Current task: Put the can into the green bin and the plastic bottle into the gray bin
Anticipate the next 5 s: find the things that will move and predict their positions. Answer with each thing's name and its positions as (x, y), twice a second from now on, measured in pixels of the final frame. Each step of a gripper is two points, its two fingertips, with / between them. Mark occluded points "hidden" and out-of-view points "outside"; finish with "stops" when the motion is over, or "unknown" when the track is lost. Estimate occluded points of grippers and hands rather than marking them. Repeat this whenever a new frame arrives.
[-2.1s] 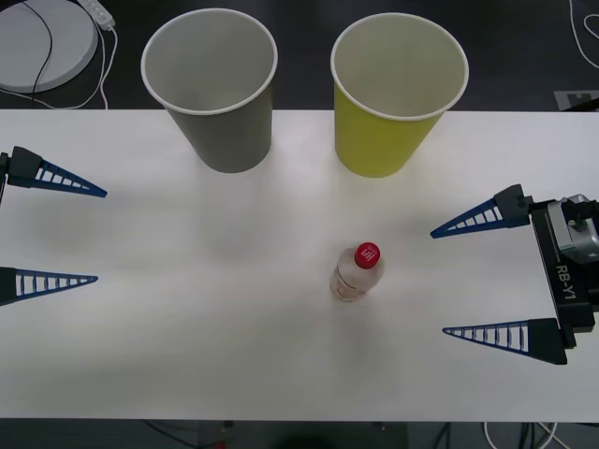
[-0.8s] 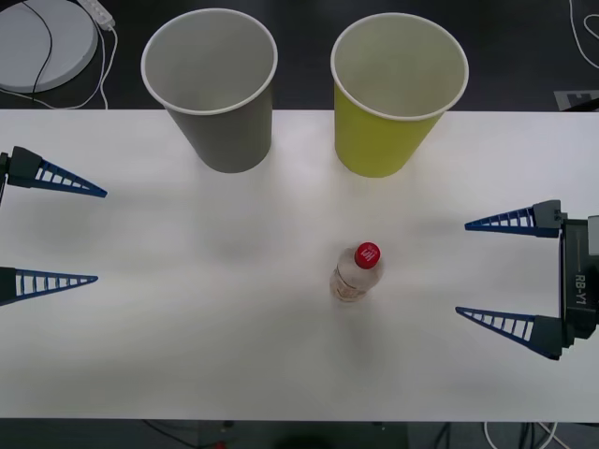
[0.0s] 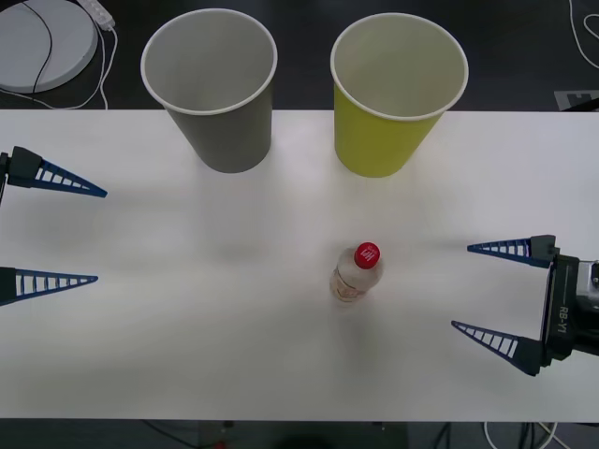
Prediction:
clear plastic bottle with red cap: (357, 274) (357, 274) (357, 274) (357, 274) (357, 274) (355, 274) (362, 268) (386, 255) (411, 242) (437, 232) (443, 226)
robot's right gripper: (455, 322)/(469, 252) (423, 321)/(439, 258) (390, 310)/(408, 249) (361, 304)/(381, 244) (337, 298)/(358, 239) (328, 288)/(345, 243) (333, 271)/(338, 257) (346, 266)/(351, 253) (383, 245)/(389, 233) (415, 223)/(421, 212) (423, 222)/(430, 210)

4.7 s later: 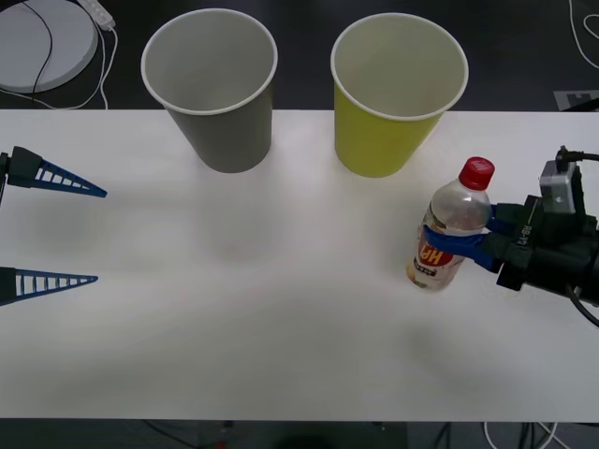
clear plastic bottle with red cap: (449, 228) (438, 224) (420, 218) (436, 173) (446, 128) (424, 85) (388, 41) (342, 15) (294, 0) (250, 0) (213, 6)
robot's right gripper: (426, 223)/(432, 212) (409, 220)/(417, 206) (386, 214)/(395, 199) (395, 175)/(402, 160) (410, 138)/(417, 121) (388, 95)/(394, 78) (347, 39)/(354, 25) (302, 16)/(311, 3) outside outside outside

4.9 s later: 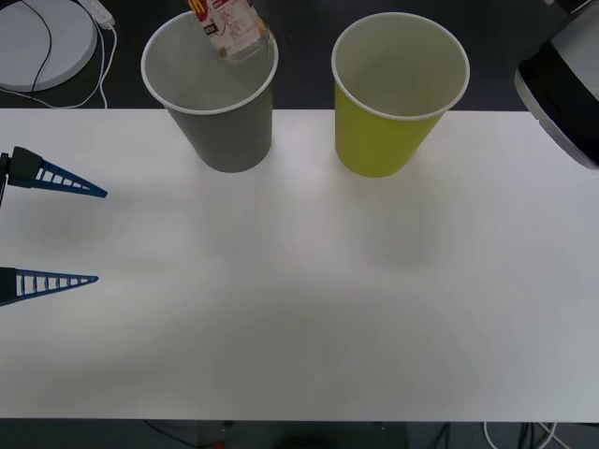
clear plastic bottle with red cap: (212, 0) (219, 44) (226, 88) (229, 119) (209, 103) stops
robot's right gripper: outside outside outside outside outside outside (233, 44)/outside (290, 107)/(319, 38) (346, 152)/(372, 77) (389, 196)/(408, 117) (436, 240)/(448, 155)

